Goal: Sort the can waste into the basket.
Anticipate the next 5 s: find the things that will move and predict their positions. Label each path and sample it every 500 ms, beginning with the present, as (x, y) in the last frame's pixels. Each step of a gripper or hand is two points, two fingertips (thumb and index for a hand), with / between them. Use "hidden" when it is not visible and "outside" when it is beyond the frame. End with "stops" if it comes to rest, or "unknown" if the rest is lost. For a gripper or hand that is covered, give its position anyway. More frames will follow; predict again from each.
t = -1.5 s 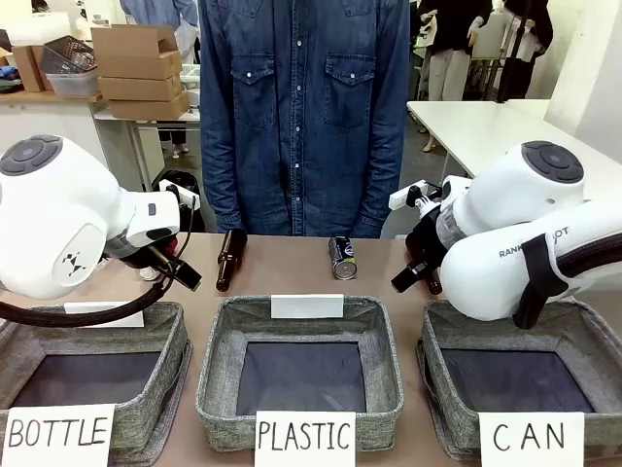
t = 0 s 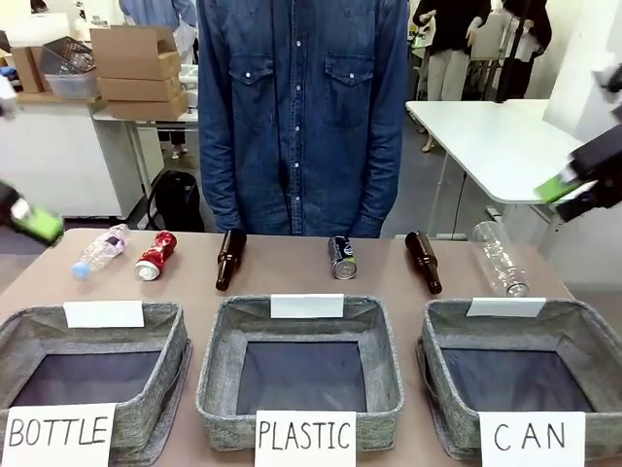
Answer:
large clear plastic bottle: (500, 259) (500, 259) (486, 244) (420, 170) (354, 95) (307, 93) (286, 198) (277, 294) (286, 377) stops
hand on the right: outside outside (380, 191)/(385, 196) (363, 150)/(353, 158) (346, 108)/(321, 121) (327, 111)/(304, 129) (307, 178)/(311, 205) (295, 248)/(309, 280) (296, 323)/(294, 352) (322, 270)/(325, 287) (337, 238)/(344, 247)
robot's left gripper: (58, 230)/(62, 239) (52, 120)/(73, 172) (33, 129)/(58, 181) (42, 142)/(53, 187) (103, 204)/(66, 212) (107, 194)/(67, 201) (101, 207)/(61, 212) (159, 232)/(122, 232) (173, 251)/(137, 248) (169, 264)/(147, 263) (166, 261)/(147, 260)
robot's right gripper: (558, 217)/(539, 195) (555, 193)/(563, 130) (554, 204)/(557, 144) stops

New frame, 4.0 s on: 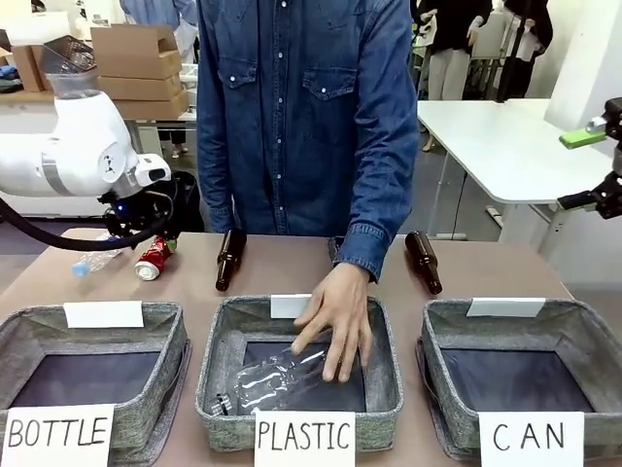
crushed red can: (156, 256) (156, 256) (156, 256) (154, 255) (129, 209) (44, 277) (39, 320) (45, 310) (291, 335) (500, 344) (562, 346)
brown glass bottle: (230, 259) (230, 259) (230, 259) (230, 259) (230, 259) (230, 259) (247, 197) (290, 44) hidden (190, 19) (117, 207)
hand on the left: outside outside outside outside (226, 232)/(218, 233) (248, 241)/(220, 252) (254, 200)/(239, 205) (271, 60)/(284, 68) outside outside (87, 303)/(47, 332)
hand on the right: (296, 323)/(294, 352) (322, 270)/(325, 287) (337, 238)/(344, 247) outside outside outside outside outside outside outside outside
robot's left gripper: (173, 251)/(137, 248) (169, 264)/(147, 263) (166, 261)/(147, 260) (164, 260)/(150, 259) (147, 221)/(131, 221) (66, 278)/(65, 273) (29, 351)/(42, 331) (44, 337)/(54, 320) (312, 379)/(321, 348) (526, 352)/(526, 330) (575, 375)/(574, 354)
robot's right gripper: (559, 204)/(561, 145) (559, 204)/(561, 144) (559, 204)/(561, 144) (559, 204)/(561, 144) (559, 204)/(561, 144) (559, 204)/(561, 144) (559, 204)/(561, 144) (559, 204)/(561, 144) outside outside outside

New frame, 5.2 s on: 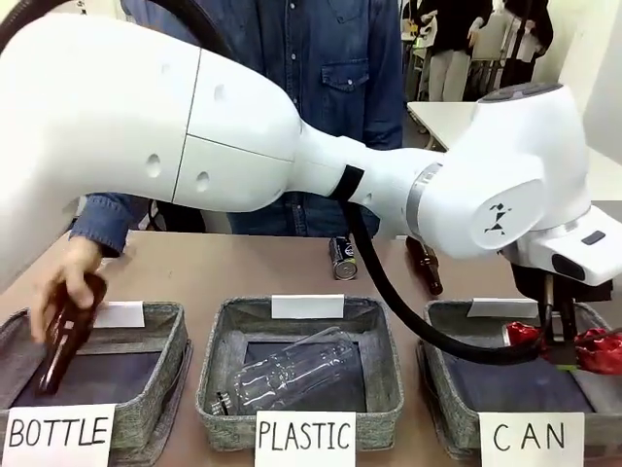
crushed red can: (569, 347) (530, 365) (520, 377) (523, 381) stops
brown glass bottle: (69, 333) (63, 369) (61, 382) stops
hand on the left: (87, 303)/(47, 332) (86, 351)/(58, 374) (94, 348)/(58, 369) (144, 206)/(123, 212) (235, 233)/(224, 239) outside outside outside outside outside outside
hand on the right: outside outside outside outside outside outside outside outside (367, 220)/(370, 229) (417, 233)/(445, 245) (400, 242)/(428, 253)
robot's left gripper: (570, 369)/(569, 348) (565, 374)/(564, 340) (557, 376)/(556, 327) (547, 366)/(543, 318) (437, 318)/(427, 272) (157, 245)/(158, 234) (16, 155)/(45, 205) (35, 157)/(58, 206) (30, 157)/(54, 205) stops
robot's right gripper: outside outside outside outside outside (532, 260)/(526, 206) (463, 226)/(463, 151) (466, 234)/(466, 158) (466, 235)/(465, 160) (466, 235)/(465, 160) (441, 250)/(402, 215)

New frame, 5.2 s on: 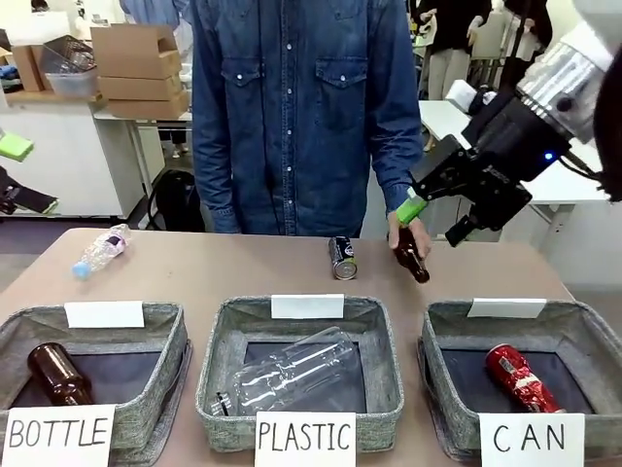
brown glass bottle: (410, 254) (323, 85) (302, 40) (290, 46) (234, 121) (133, 322) (110, 365) (106, 369) stops
hand on the left: outside outside (270, 158)/(263, 172) (284, 40)/(294, 64) (241, 115)/(245, 133) (153, 309)/(115, 334) (174, 306)/(141, 325) (223, 254)/(205, 262) (232, 238)/(223, 244) outside outside
hand on the right: (393, 246)/(422, 257) (329, 82)/(307, 103) (312, 35)/(284, 60) (327, 59)/(298, 92) (354, 125)/(324, 150) (363, 218)/(363, 225) outside outside outside outside outside
robot's right gripper: (447, 242)/(401, 217) (446, 222)/(404, 199) (514, 226)/(483, 194) (551, 232)/(519, 201) (460, 216)/(421, 197) (449, 209)/(408, 192) (382, 220)/(342, 214) (381, 237)/(342, 235) (369, 244)/(332, 242) (358, 268)/(322, 268) (340, 268)/(337, 268)

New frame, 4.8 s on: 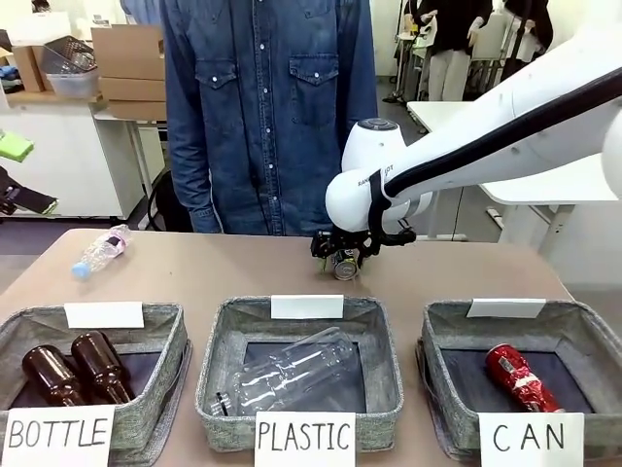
small plastic bottle with blue cap: (102, 251) (102, 251) (102, 251) (163, 182) (224, 112) (285, 43) (250, 268) (246, 359) (263, 362) stops
crushed red can: (523, 381) (523, 381) (523, 381) (523, 381) (523, 381) (523, 381) (523, 381) (542, 379) stops
dark Pepsi can: (342, 258) (342, 258) (343, 257) (404, 274) (466, 291) (527, 307) (506, 337) (492, 378) (488, 385) stops
large clear plastic bottle: (288, 375) (288, 375) (288, 375) (288, 375) (288, 375) (288, 375) (288, 375) (301, 375) stops
hand on the left: outside (224, 215)/(220, 223) (121, 259)/(81, 256) (168, 185)/(149, 185) (216, 112)/(218, 114) (263, 38)/(287, 43) (265, 247)/(258, 271) (277, 335)/(254, 368) (265, 286)/(245, 312) outside outside
robot's right gripper: (351, 269)/(327, 269) (346, 266)/(332, 266) (350, 264)/(331, 264) (378, 248)/(358, 250) (480, 267)/(462, 270) (542, 316)/(523, 318) (549, 309)/(517, 311) (547, 307)/(512, 310) (533, 296)/(500, 296) (467, 241)/(464, 203) (462, 215)/(482, 167)

